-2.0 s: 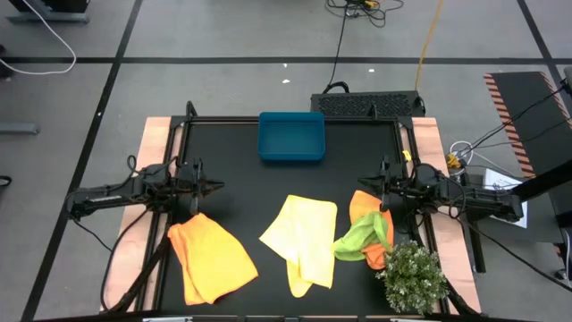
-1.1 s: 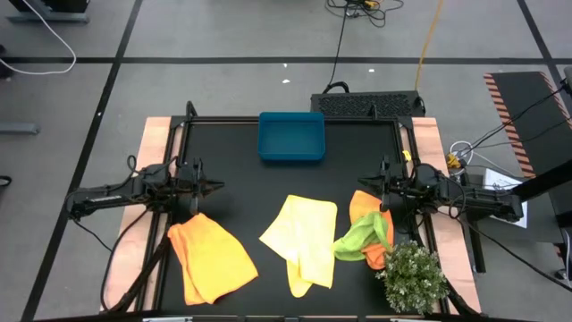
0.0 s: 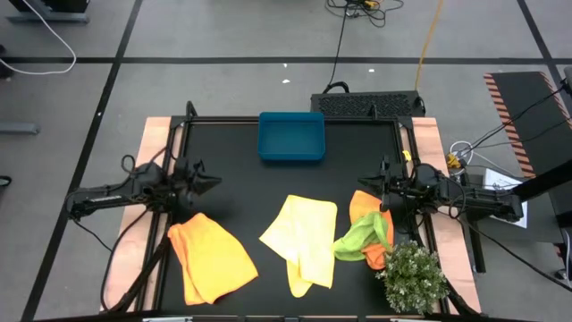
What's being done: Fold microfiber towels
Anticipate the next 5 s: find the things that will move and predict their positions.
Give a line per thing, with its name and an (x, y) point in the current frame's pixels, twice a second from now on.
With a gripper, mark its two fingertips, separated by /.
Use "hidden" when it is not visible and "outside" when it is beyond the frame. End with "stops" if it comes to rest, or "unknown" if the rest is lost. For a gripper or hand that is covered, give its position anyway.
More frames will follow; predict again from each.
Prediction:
left gripper: (223, 179)/(223, 181) (230, 184)/(230, 186) (238, 189)/(238, 190) (246, 196)/(246, 198) (256, 195)/(256, 197) (266, 226)/(263, 236) (266, 233)/(263, 248) (269, 233)/(276, 253) (269, 234)/(275, 250) (271, 233)/(272, 237) (271, 222)/(271, 225)
right gripper: (357, 179)/(357, 181) (357, 179)/(357, 181) (357, 179)/(357, 181) (357, 179)/(357, 181) (357, 179)/(357, 181) (357, 179)/(357, 181) (357, 179)/(357, 181) (357, 179)/(357, 181) (357, 179)/(357, 181) (360, 175)/(360, 177) (366, 170)/(366, 172)

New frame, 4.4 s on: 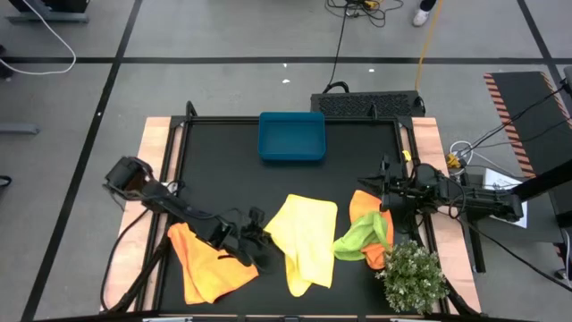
yellow microfiber towel: (304, 239) (303, 239) (298, 232) (289, 233) (287, 236) (286, 239) (286, 238) (285, 237) stops
left gripper: (271, 234)/(272, 240) (271, 225)/(271, 228) (271, 210)/(271, 213) (258, 220)/(258, 223) (254, 226)/(254, 229) (250, 233)/(250, 235) (248, 231)/(248, 233) (243, 226)/(243, 228) (237, 223)/(237, 226) (231, 222)/(231, 224) (225, 222)/(224, 224)
right gripper: (357, 178)/(357, 180) (372, 164)/(372, 166) (342, 193)/(342, 196) (305, 216)/(305, 218) (308, 201)/(309, 211) (311, 187)/(313, 204) (314, 193)/(313, 202) (315, 196)/(315, 200) stops

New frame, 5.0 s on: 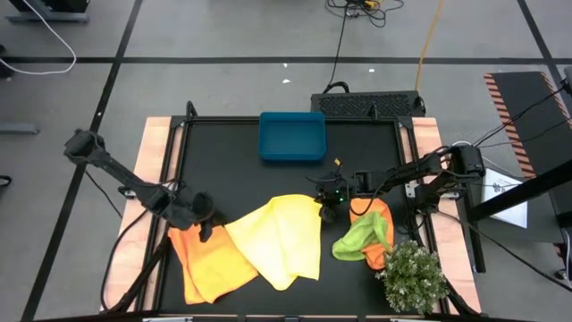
yellow microfiber towel: (281, 238) (281, 238) (281, 238) (281, 238) (281, 238) (281, 238) (281, 238) (281, 238) (281, 237) (274, 223) (271, 211)
left gripper: (225, 222)/(224, 224) (231, 224)/(229, 230) (231, 224)/(231, 233) (229, 223)/(228, 230) (229, 223)/(228, 231) (230, 224)/(231, 235) (231, 224)/(232, 232) (234, 224)/(233, 229) (233, 223)/(232, 226) (227, 208)/(227, 210) (215, 194)/(215, 197)
right gripper: (314, 199)/(314, 201) (314, 199)/(314, 201) (314, 199)/(314, 201) (314, 199)/(314, 201) (314, 199)/(314, 201) (314, 199)/(314, 201) (314, 199)/(314, 201) (314, 199)/(314, 201) (314, 199)/(314, 201) (314, 191)/(314, 193) (323, 185)/(323, 187)

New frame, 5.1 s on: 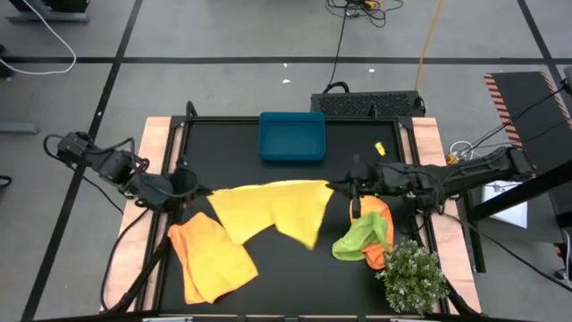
yellow microfiber towel: (271, 209) (271, 213) (273, 216) (276, 218) (281, 207) (284, 192) (286, 197) (287, 201) stops
left gripper: (213, 192)/(213, 195) (210, 198)/(210, 200) (210, 198)/(210, 200) (211, 191)/(211, 193) (223, 177)/(223, 180) (227, 163)/(227, 166) (231, 177)/(231, 180) (235, 197)/(235, 200) (236, 204)/(236, 210) (237, 207)/(237, 218) (249, 214)/(248, 221)
right gripper: (325, 184)/(325, 186) (328, 194)/(328, 196) (329, 198)/(329, 200) (330, 191)/(330, 193) (334, 174)/(334, 176) (334, 161)/(334, 164) (333, 182)/(333, 185) (337, 195)/(337, 198) (338, 198)/(337, 203) (336, 199)/(335, 207) (331, 182)/(327, 191)

